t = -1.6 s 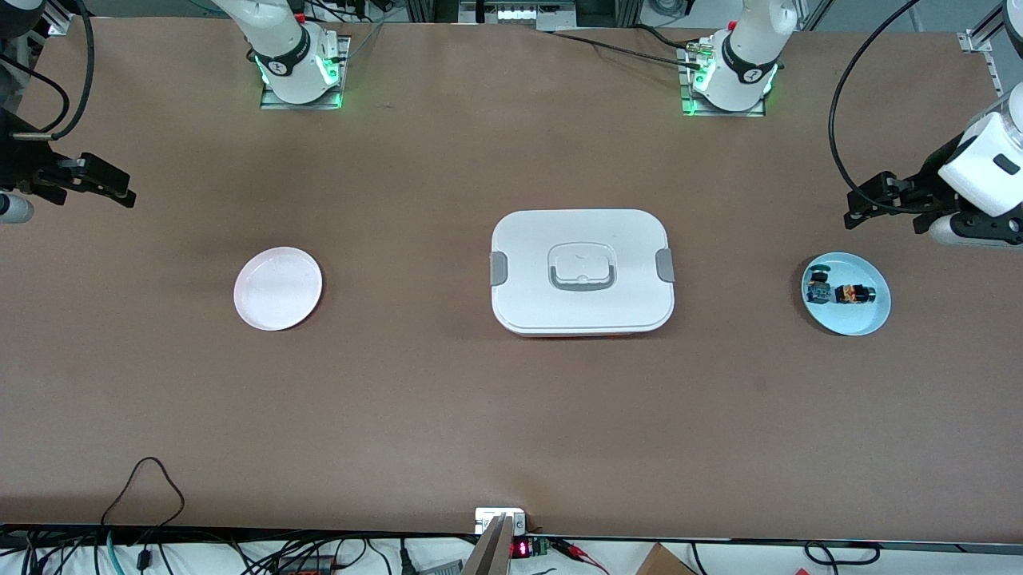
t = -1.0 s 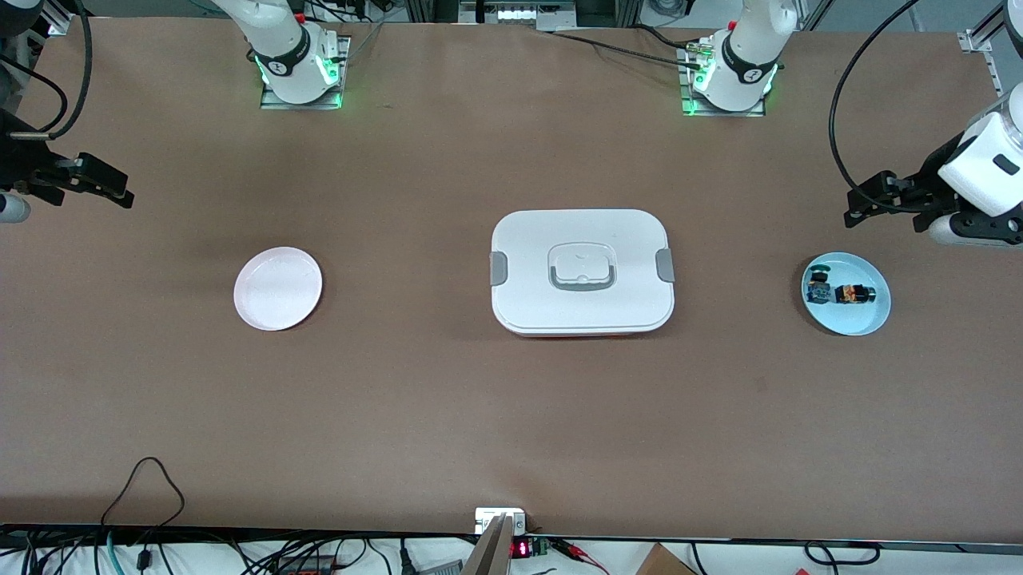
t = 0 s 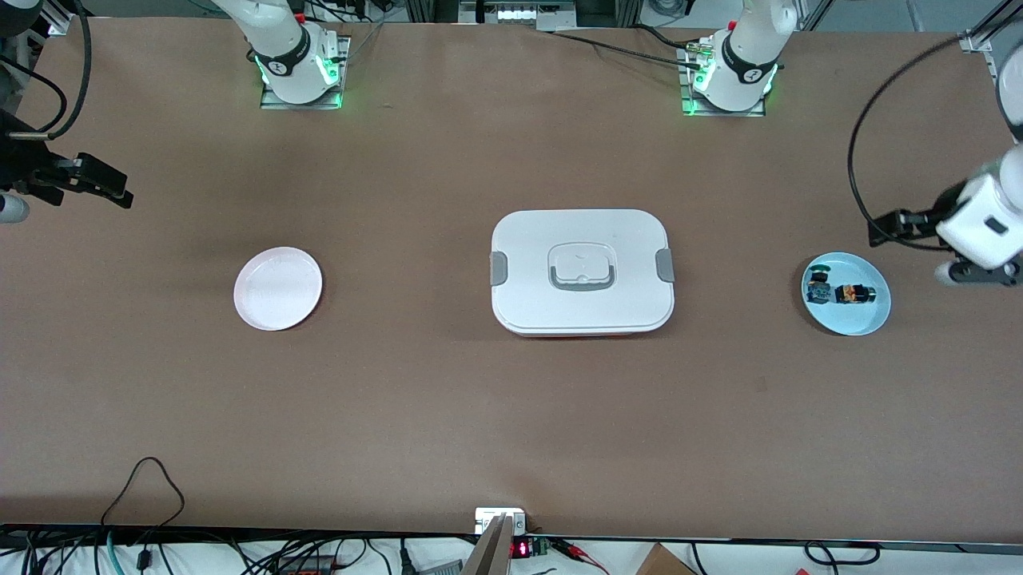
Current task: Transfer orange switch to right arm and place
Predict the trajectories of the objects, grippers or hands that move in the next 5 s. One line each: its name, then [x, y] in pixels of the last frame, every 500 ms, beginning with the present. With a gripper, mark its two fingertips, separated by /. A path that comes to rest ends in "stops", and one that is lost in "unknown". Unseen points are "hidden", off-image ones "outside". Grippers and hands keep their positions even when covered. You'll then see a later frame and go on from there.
robot's left gripper: [873, 240]/[937, 239] [919, 287]/[973, 281] [906, 311]/[956, 310] [855, 316]/[901, 318] [855, 304]/[899, 306] [848, 296]/[891, 298] [842, 297]/[884, 299] [840, 296]/[880, 298] [838, 295]/[877, 298] [839, 296]/[869, 298] [844, 290]/[875, 294]

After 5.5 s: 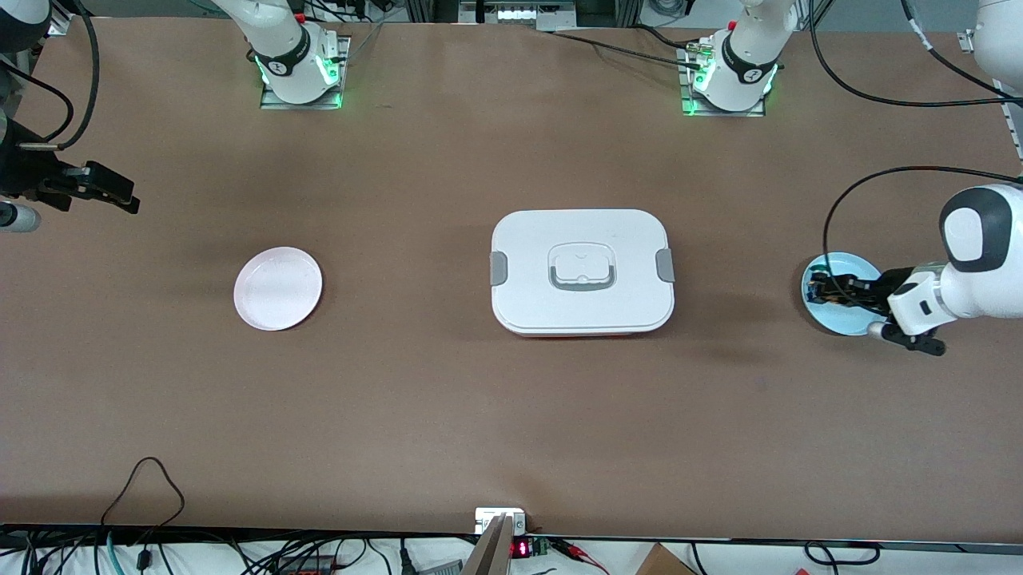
orange and black switch: [825, 289] [744, 292] [665, 287] [585, 282] [551, 289] [509, 259] [483, 240] [478, 235] stops
robot's left gripper: [819, 291]/[846, 300] [726, 281]/[739, 303] [650, 235]/[657, 273] [563, 249]/[571, 294] [541, 268]/[550, 313] [494, 230]/[496, 274] [475, 212]/[472, 254] stops
robot's right gripper: [71, 206]/[134, 208] [71, 206]/[134, 208] [71, 206]/[133, 208] [85, 211]/[145, 213] [129, 212]/[178, 210] [206, 216]/[241, 207] [290, 203]/[306, 197] [334, 210]/[336, 215] [390, 215]/[386, 222] [427, 223]/[419, 232] [450, 225]/[441, 235]

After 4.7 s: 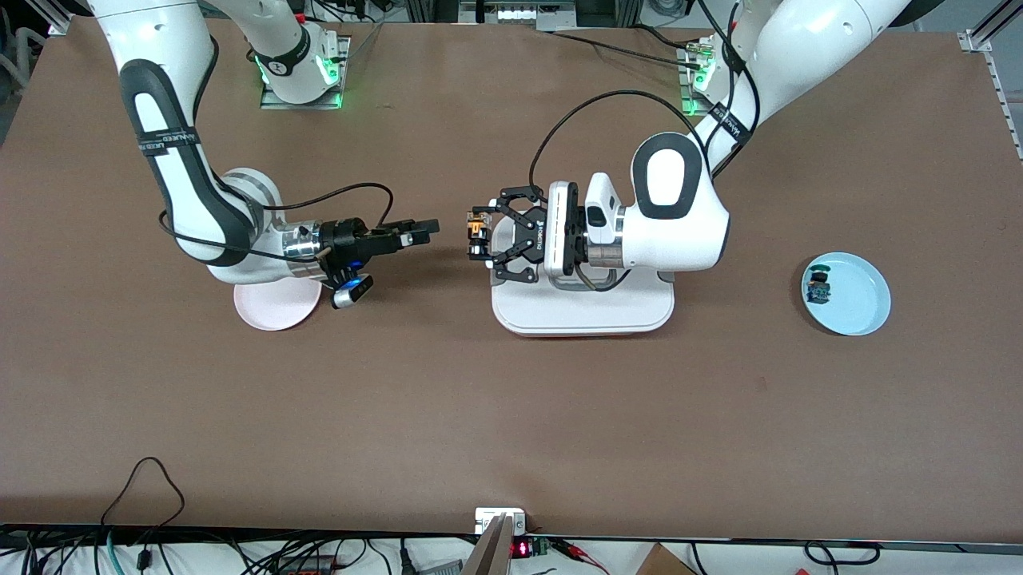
orange and black switch: [478, 235] [469, 230] [464, 227] [460, 225] [460, 225] [460, 225] [460, 225] [459, 224] [458, 223] stops
robot's left gripper: [473, 213]/[471, 255] [464, 205]/[462, 248] [454, 199]/[452, 242] [454, 199]/[452, 243] [454, 199]/[452, 243] [454, 199]/[452, 243] [454, 199]/[452, 243] [454, 199]/[452, 242] [452, 197]/[451, 241] [458, 192]/[456, 249] [458, 193]/[457, 250]
robot's right gripper: [439, 225]/[431, 235] [454, 226]/[444, 237] [460, 224]/[449, 235] [460, 218]/[450, 231] [460, 218]/[449, 231] [458, 224]/[448, 237] [467, 219]/[459, 231] [470, 217]/[465, 226] stops

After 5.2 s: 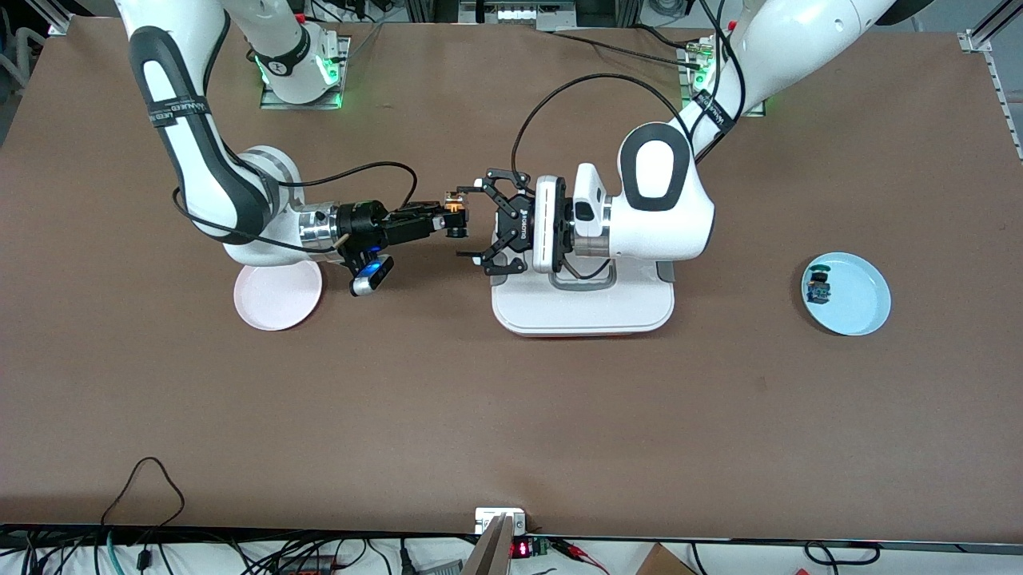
orange and black switch: [456, 216] [440, 216] [412, 215] [372, 210] [337, 204] [310, 204] [283, 218] [259, 241] [258, 258] [258, 275] [265, 284]
robot's left gripper: [458, 193]/[457, 251] [458, 192]/[458, 250] [456, 181]/[457, 241] [500, 167]/[496, 226] [551, 146]/[559, 202] [611, 182]/[647, 223] [694, 257]/[748, 283] [799, 295]/[875, 318] [823, 291]/[907, 314] [808, 297]/[888, 309] [805, 304]/[871, 302]
robot's right gripper: [468, 211]/[464, 218] [453, 212]/[449, 219] [428, 213]/[424, 220] [389, 208]/[387, 213] [343, 202]/[344, 206] [313, 202]/[321, 202] [278, 218]/[290, 213] [249, 242]/[262, 232] [236, 265]/[248, 250] [237, 284]/[248, 268] [255, 297]/[264, 280]

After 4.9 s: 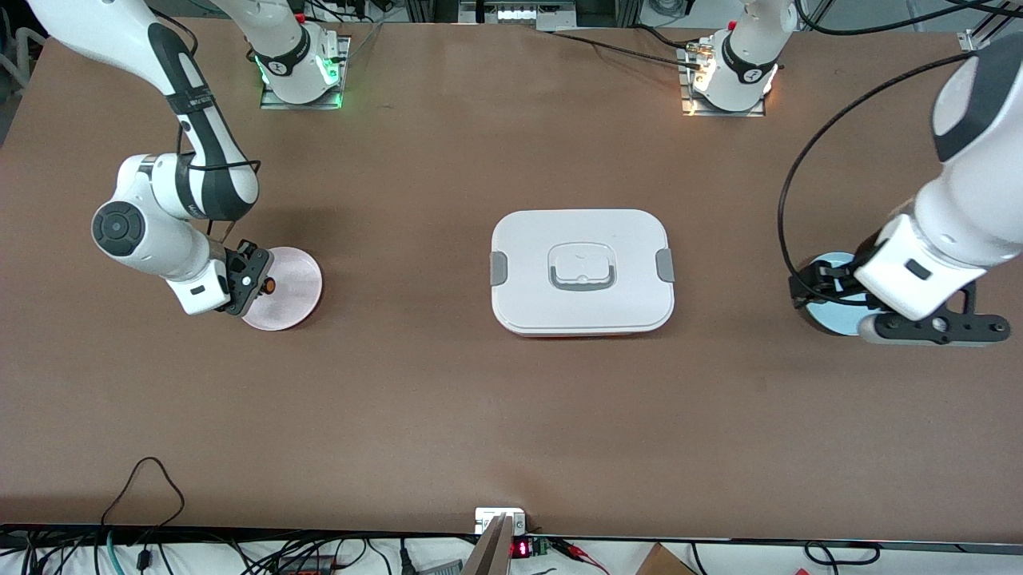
orange and black switch: [261, 284] [278, 281] stops
robot's left gripper: [797, 301]/[864, 302] [800, 286]/[868, 280] [831, 277]/[893, 271] [848, 229]/[911, 223] [844, 226]/[906, 220] [841, 225]/[903, 220] stops
robot's right gripper: [251, 296]/[260, 279] [267, 295]/[274, 278] [269, 295]/[275, 277] [277, 293]/[283, 276] [271, 298]/[283, 267] [248, 299]/[265, 260] [230, 303]/[257, 266] [217, 274]/[257, 247] [198, 248]/[247, 234] [173, 245]/[227, 242] [105, 239]/[159, 248]

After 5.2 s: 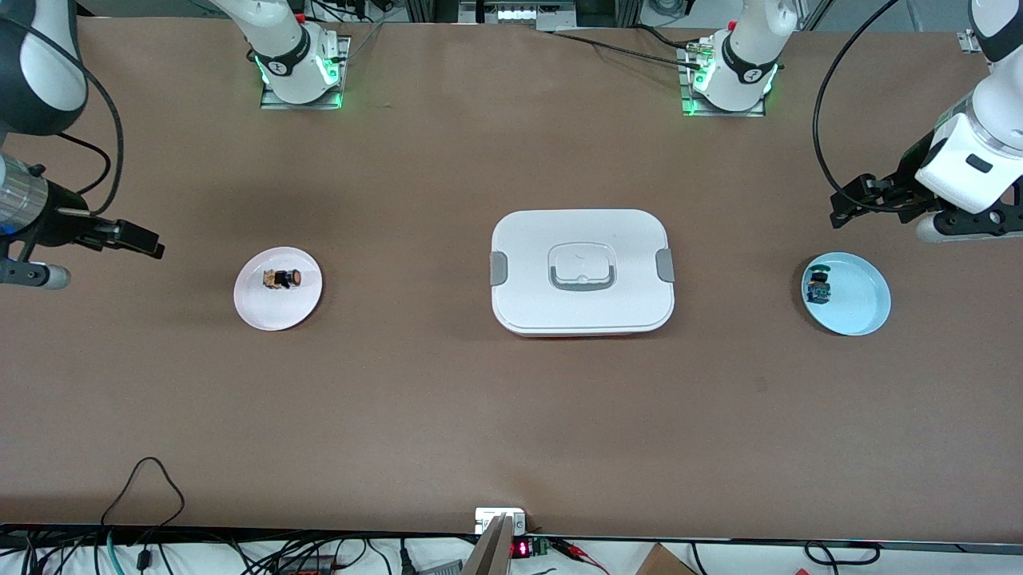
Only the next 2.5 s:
robot's right gripper: [104, 247]/[159, 254] [79, 243]/[138, 246] [68, 238]/[129, 241] [81, 237]/[143, 238] stops

